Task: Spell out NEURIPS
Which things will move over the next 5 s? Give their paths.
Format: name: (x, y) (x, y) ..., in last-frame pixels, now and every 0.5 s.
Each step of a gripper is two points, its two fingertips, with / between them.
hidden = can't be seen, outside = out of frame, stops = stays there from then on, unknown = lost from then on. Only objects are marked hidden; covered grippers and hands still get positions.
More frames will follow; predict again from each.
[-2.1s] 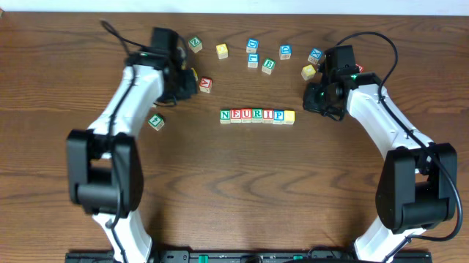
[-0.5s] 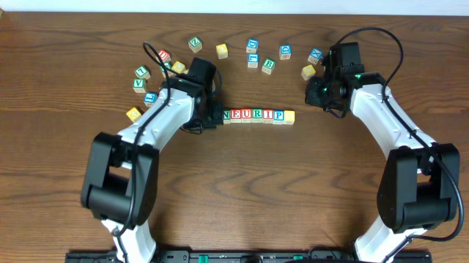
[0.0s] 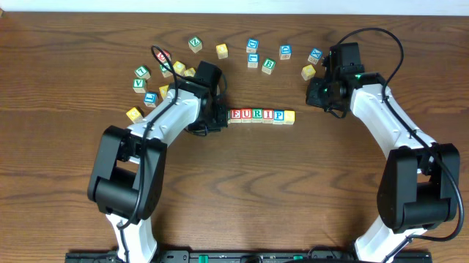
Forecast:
robot's left gripper: (221, 129)/(222, 128) (225, 126)/(226, 126) (225, 127)/(226, 126) (226, 126)/(227, 126) (214, 122)/(215, 122) (216, 114)/(217, 114) (220, 117)/(221, 117) (221, 118)/(223, 118) (216, 107)/(218, 107) (205, 102)/(206, 102) (205, 102)/(206, 102)
robot's right gripper: (311, 97)/(313, 97) (311, 97)/(314, 98) (312, 97)/(314, 98) (312, 97)/(315, 98) (312, 98)/(315, 98) (312, 98)/(315, 98) (312, 98)/(315, 98) (312, 98)/(315, 99) (313, 103)/(316, 104) (305, 113)/(306, 113) (303, 112)/(305, 113)

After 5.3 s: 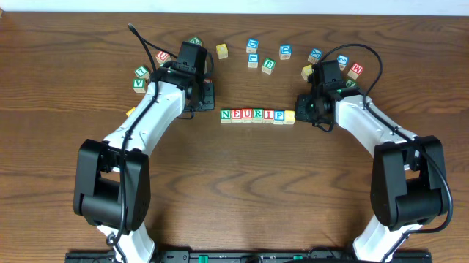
robot's left gripper: (205, 102)/(206, 102) (205, 102)/(206, 102) (203, 101)/(204, 101) (126, 64)/(135, 61) (60, 87)/(97, 69) stops
robot's right gripper: (301, 112)/(303, 113) (296, 113)/(299, 114) (298, 115)/(300, 115) (327, 85)/(336, 87) (340, 73)/(378, 80) (359, 77)/(399, 88) (367, 77)/(410, 89) (371, 87)/(415, 99) (374, 89)/(419, 100) (383, 96)/(434, 105) (386, 115)/(436, 123)

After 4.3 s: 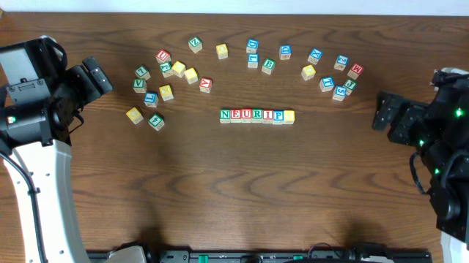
robot's left gripper: (59, 88)/(98, 68) (59, 88)/(98, 68) (59, 87)/(98, 68) (59, 87)/(98, 68) (59, 87)/(98, 68) (59, 87)/(98, 68) (55, 87)/(97, 70) (76, 127)/(117, 116) (105, 156)/(145, 153) (100, 153)/(142, 150) (100, 153)/(142, 150)
robot's right gripper: (379, 92)/(427, 103) (393, 105)/(447, 114) (370, 133)/(415, 140) (355, 144)/(395, 149) (351, 146)/(390, 151) stops

